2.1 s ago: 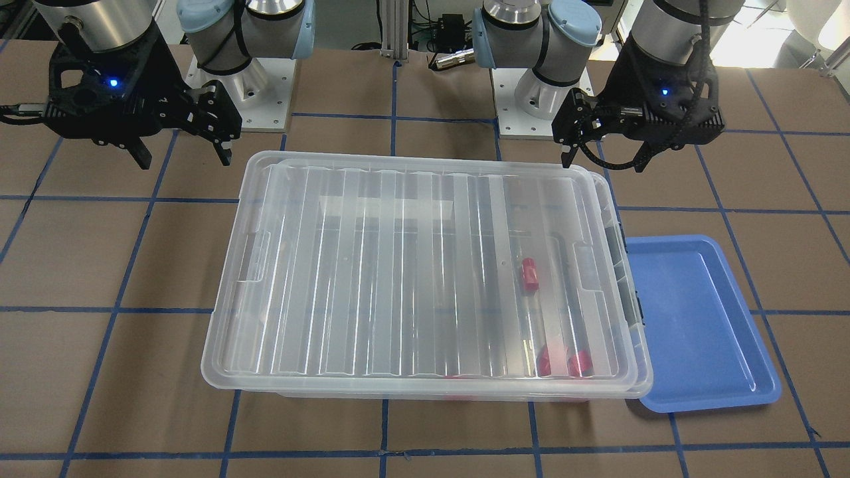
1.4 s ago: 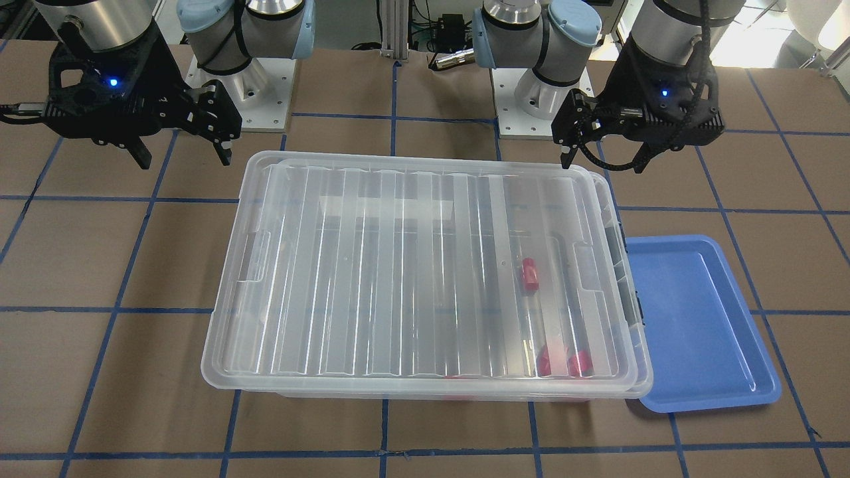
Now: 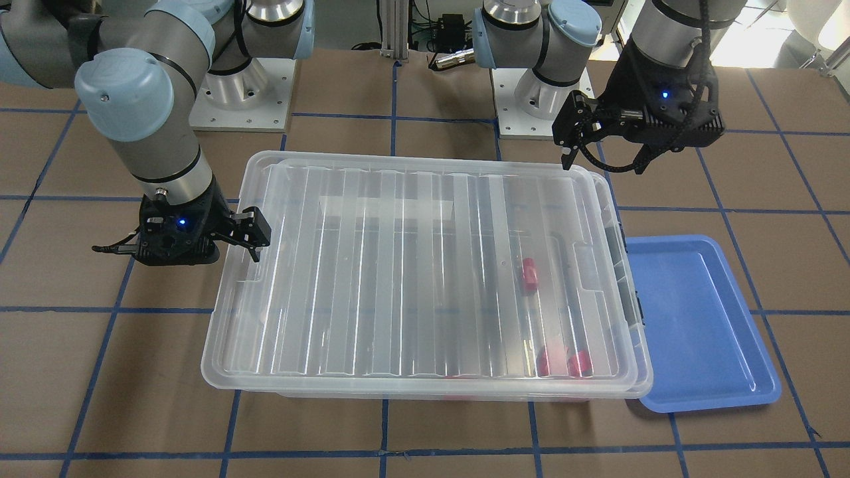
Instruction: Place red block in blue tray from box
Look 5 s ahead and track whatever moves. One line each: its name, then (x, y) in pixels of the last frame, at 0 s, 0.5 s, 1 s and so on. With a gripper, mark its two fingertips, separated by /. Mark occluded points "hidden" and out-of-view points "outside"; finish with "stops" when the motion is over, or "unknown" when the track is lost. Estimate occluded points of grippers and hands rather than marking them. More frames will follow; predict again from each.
clear plastic box lid: (425, 274) (393, 273) (358, 272) (323, 271) (299, 270) (290, 270) stops
robot's left gripper: (632, 170)/(568, 166) (633, 171)/(569, 167) (634, 170)/(569, 165) (634, 169)/(570, 164) (634, 169)/(569, 164) (633, 169)/(569, 164) (620, 183)/(559, 179) (589, 241)/(536, 238) (573, 260)/(525, 263) (561, 261)/(516, 266) (553, 261)/(510, 266)
robot's right gripper: (255, 255)/(196, 258) (235, 260)/(176, 260) (178, 264)/(120, 257) (143, 265)/(86, 256) (113, 263)/(56, 253) (104, 252)/(45, 241) (135, 179)/(63, 174) (244, 155)/(173, 154) (254, 155)/(183, 154) stops

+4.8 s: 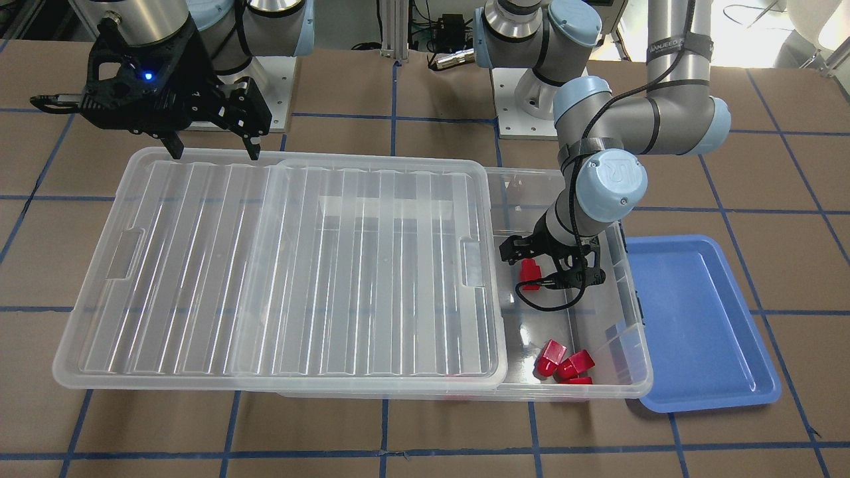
red block: (530, 275) (530, 275) (530, 276) (534, 276) (552, 270) (571, 264) (620, 275) (681, 291) (718, 305) (693, 315) (683, 319)
robot's left gripper: (555, 260)/(510, 266) (552, 263)/(509, 269) (549, 266)/(507, 271) (542, 275)/(513, 278) (544, 279)/(527, 281) (569, 265)/(550, 266) (641, 246)/(620, 246) (724, 265)/(706, 264) (708, 307)/(693, 306) (700, 315)/(676, 315) (735, 298)/(689, 297)
robot's right gripper: (252, 154)/(182, 153) (254, 155)/(184, 154) (253, 155)/(183, 154) (250, 156)/(180, 154) (249, 156)/(179, 154) (250, 153)/(180, 152) (249, 154)/(179, 152) (250, 155)/(180, 153) (251, 153)/(181, 152) (230, 160)/(159, 156) (96, 182)/(23, 179)

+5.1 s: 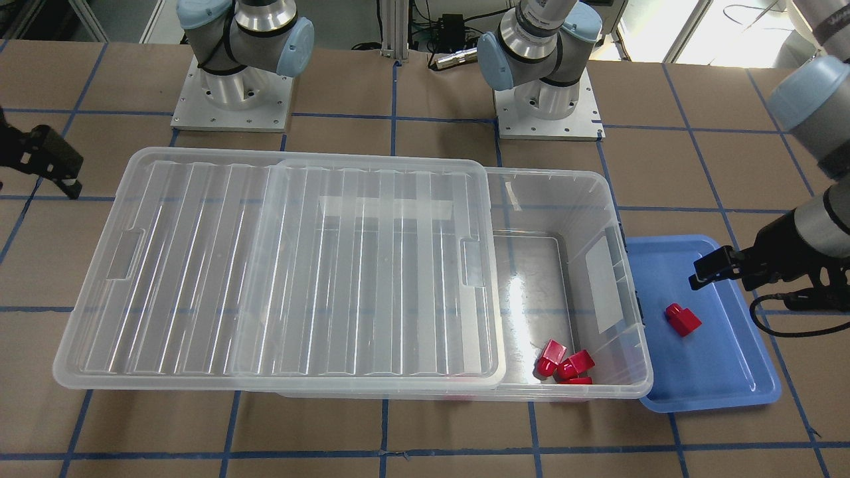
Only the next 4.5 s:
clear plastic box lid: (290, 270) (290, 270) (290, 270) (306, 270) (339, 271) (375, 273) (417, 274) (432, 275) stops
robot's left gripper: (737, 289)/(689, 287) (686, 239)/(624, 237) (629, 198)/(563, 193) (620, 189)/(552, 181) (622, 176)/(556, 168) (628, 168)/(562, 162) (637, 169)/(571, 164) (635, 172)/(570, 167) (634, 176)/(569, 171) (633, 178)/(568, 174)
robot's right gripper: (75, 193)/(2, 191) (63, 228)/outside (87, 229)/(24, 228) (100, 230)/(39, 229) (137, 235)/(79, 238) (190, 237)/(132, 242) (236, 234)/(179, 242) (226, 228)/(165, 237) (232, 156)/(163, 158) (248, 143)/(180, 144)

